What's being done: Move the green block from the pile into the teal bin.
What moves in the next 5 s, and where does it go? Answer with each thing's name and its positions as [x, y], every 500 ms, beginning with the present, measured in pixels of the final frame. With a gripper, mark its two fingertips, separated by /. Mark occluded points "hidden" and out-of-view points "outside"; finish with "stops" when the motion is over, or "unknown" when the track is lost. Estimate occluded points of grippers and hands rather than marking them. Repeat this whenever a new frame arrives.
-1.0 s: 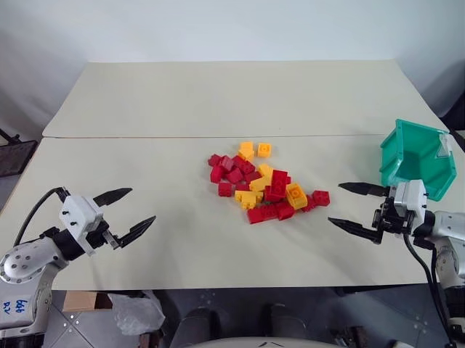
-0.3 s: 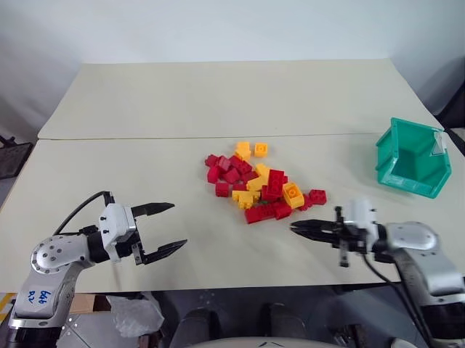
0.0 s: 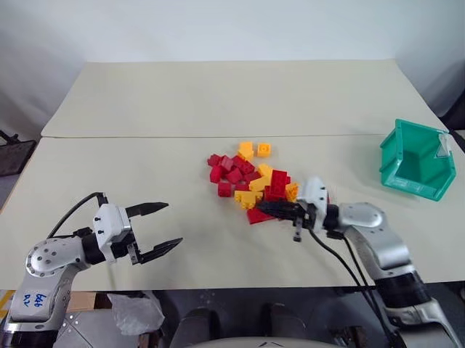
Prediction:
green block: hidden [272, 194] [272, 194] [270, 194] [274, 194] [272, 194] [280, 187] [333, 156] [387, 124] [403, 152] [408, 167]
long red block: [278, 183] [287, 152] stops
rounded yellow block: [295, 196] [296, 195] [299, 215] stops
left gripper: [169, 204]/[183, 238] [165, 204]/[180, 236] [165, 204]/[180, 236] [160, 201]/[176, 231] [157, 200]/[174, 230] [157, 202]/[175, 231] [164, 198]/[182, 228] [190, 181]/[207, 214] [216, 165]/[233, 200] [213, 165]/[231, 198] [206, 169]/[224, 201]
right gripper: [256, 204]/[256, 207] [274, 170]/[274, 172] [307, 189]/[307, 191] [339, 185]/[330, 206] [312, 183]/[303, 212] [287, 190]/[272, 210] [285, 181]/[264, 195] [342, 147]/[318, 160] [398, 113]/[371, 125] [409, 131]/[395, 133] [411, 128]/[403, 127]

